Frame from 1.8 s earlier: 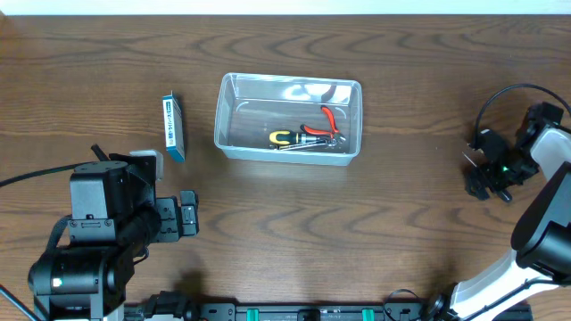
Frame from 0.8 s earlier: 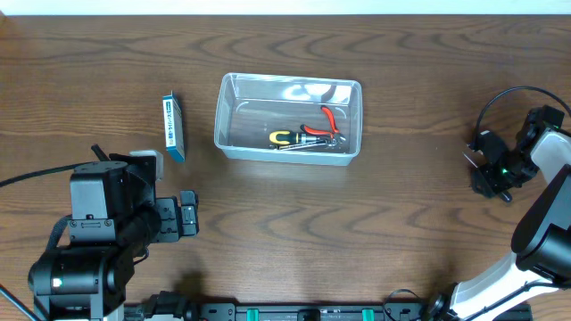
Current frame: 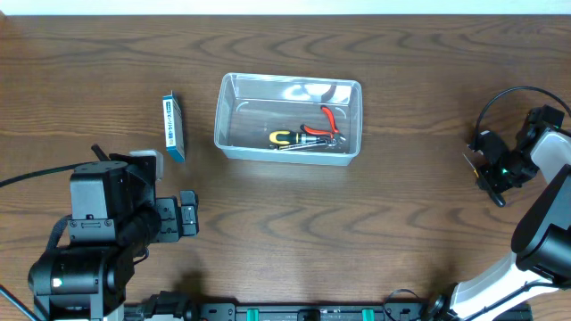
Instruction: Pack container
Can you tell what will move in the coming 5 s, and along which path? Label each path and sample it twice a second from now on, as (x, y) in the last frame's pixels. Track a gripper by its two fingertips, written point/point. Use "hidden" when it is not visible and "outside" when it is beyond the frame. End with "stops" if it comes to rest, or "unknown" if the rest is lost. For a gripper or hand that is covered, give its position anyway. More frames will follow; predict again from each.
slim black and yellow screwdriver: (486, 182) (487, 182) (479, 177) (419, 112) (359, 86) (298, 119) (295, 128) (294, 116) (292, 108) stops
robot's left gripper: (142, 199)/(195, 198) (142, 199)/(195, 198) (142, 199)/(195, 198) (143, 199)/(195, 199) (143, 201)/(196, 201) (143, 202)/(196, 202) (143, 202)/(196, 202) (143, 202)/(196, 202) (136, 153)/(191, 149) (131, 104)/(178, 99) (140, 113)/(182, 110)
robot's right gripper: (483, 187)/(489, 184) (484, 186)/(488, 184) (473, 179)/(478, 178) (445, 123)/(450, 122) (319, 92)/(321, 86) (301, 124)/(301, 119) (300, 134)/(301, 127) (302, 137)/(305, 110) (386, 52)/(434, 17) (449, 60)/(503, 50) (453, 56)/(507, 49)

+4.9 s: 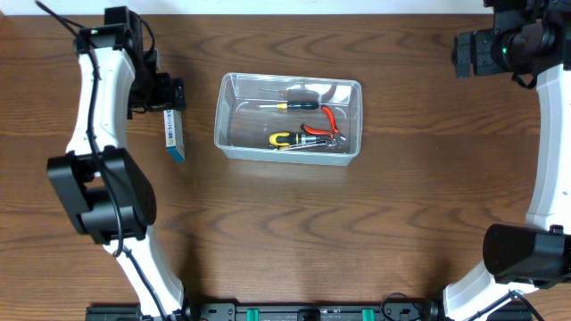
blue and white box: (174, 128) (174, 128) (174, 128) (173, 128) (172, 129) (172, 130) (164, 119) hidden hidden (273, 133) (275, 130)
robot's left gripper: (138, 112)/(180, 109) (149, 121)/(188, 118) (156, 133)/(193, 130) (156, 132)/(193, 129) (165, 131)/(186, 130) (170, 132)/(181, 131) (167, 122)/(172, 122) (225, 92)/(230, 97) (291, 110)/(291, 115) (288, 123)/(289, 137) (288, 119)/(290, 134)

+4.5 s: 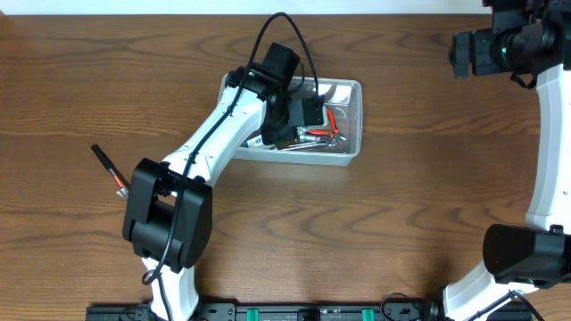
robot's left gripper: (288, 123)/(289, 137) (288, 119)/(290, 134) (261, 89)/(271, 110) (157, 74)/(208, 94) (57, 171)/(103, 137) (90, 198)/(123, 163) (103, 198)/(135, 168) (112, 205)/(143, 176) (107, 206)/(138, 176) (110, 208)/(140, 179) (116, 203)/(137, 182)
robot's right gripper: (451, 56)/(504, 49) (451, 56)/(504, 49) (451, 56)/(504, 49) (451, 57)/(504, 50) (451, 57)/(504, 50) (451, 56)/(504, 49) (450, 59)/(503, 52) (449, 65)/(502, 58) stops

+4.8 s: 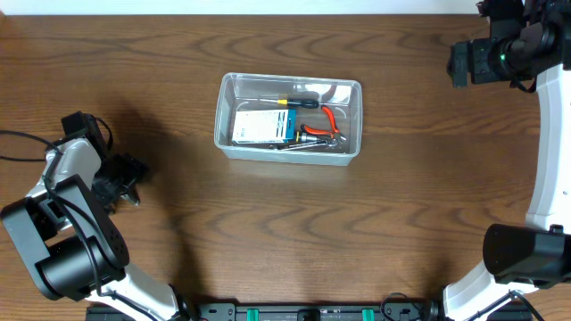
blue and white box: (265, 126) (265, 126) (265, 126) (265, 126) (265, 126) (265, 126) (265, 126) (265, 126) (264, 127) (263, 131) (261, 139)
small hammer with black and orange handle: (116, 176) (116, 176) (116, 176) (116, 176) hidden hidden (269, 88) (291, 110) (291, 127) (291, 143) (293, 126)
robot's left gripper: (113, 206)/(139, 180) (122, 199)/(134, 186) (126, 195)/(130, 191) (127, 194)/(129, 192) (137, 191)/(140, 189) (183, 117)/(186, 118) (247, 89)/(248, 92) (274, 121)/(274, 124) (269, 139)/(269, 141) (265, 149)/(266, 152) (269, 135)/(270, 138)

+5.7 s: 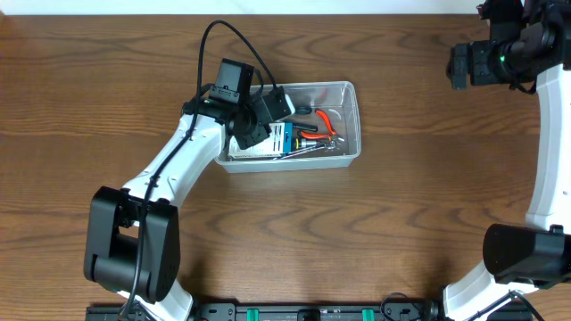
robot's left gripper: (260, 115)/(265, 128) (207, 90)/(244, 120) (123, 99)/(177, 105) (136, 153)/(193, 161) (134, 200)/(188, 206) (136, 214)/(189, 221) stops
robot's right gripper: (448, 71)/(501, 66) (441, 68)/(493, 61) (417, 62)/(468, 52) (444, 118)/(502, 118) (433, 206)/(486, 208) (431, 220)/(483, 223) (435, 206)/(489, 209) (423, 172)/(476, 168) (411, 186)/(461, 180) stops

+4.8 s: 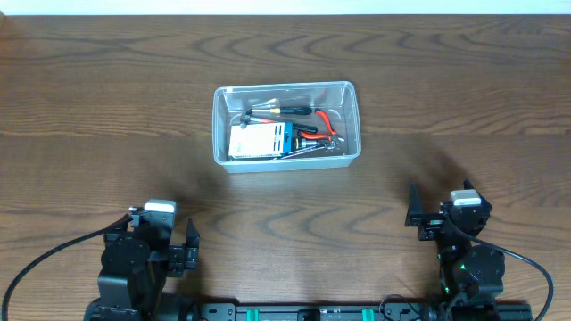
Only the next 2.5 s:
robot's left gripper: (136, 214)/(189, 221) (138, 214)/(190, 221) (163, 185)/(213, 195) (171, 177)/(218, 187) (168, 180)/(214, 183) (168, 180)/(214, 183)

